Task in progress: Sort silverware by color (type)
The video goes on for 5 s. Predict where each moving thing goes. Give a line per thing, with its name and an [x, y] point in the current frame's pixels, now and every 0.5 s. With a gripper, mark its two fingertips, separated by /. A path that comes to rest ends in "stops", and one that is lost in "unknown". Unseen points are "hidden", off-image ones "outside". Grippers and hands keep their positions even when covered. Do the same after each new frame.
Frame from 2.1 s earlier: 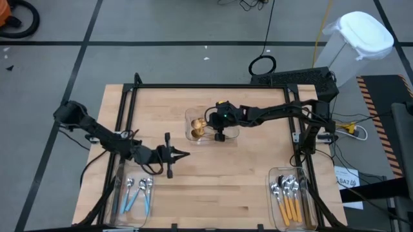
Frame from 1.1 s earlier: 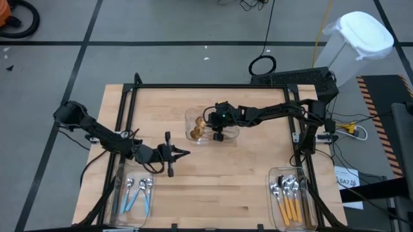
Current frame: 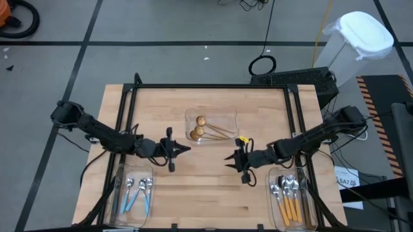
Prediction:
robot's left gripper: [191, 149]/[191, 149] [183, 146]/[183, 146] [181, 146]/[181, 146] [176, 145]/[176, 145] [171, 143]/[171, 143] [169, 142]/[169, 142] [169, 143]/[169, 143] [169, 144]/[169, 144] [169, 143]/[169, 143] [168, 144]/[168, 144] [161, 139]/[161, 139]
robot's right gripper: [224, 164]/[224, 159] [239, 153]/[239, 152] [248, 149]/[248, 149] [249, 147]/[249, 147] [250, 147]/[250, 147] [251, 147]/[251, 147] [253, 145]/[253, 145] [260, 149]/[259, 149] [259, 144]/[259, 144] stops

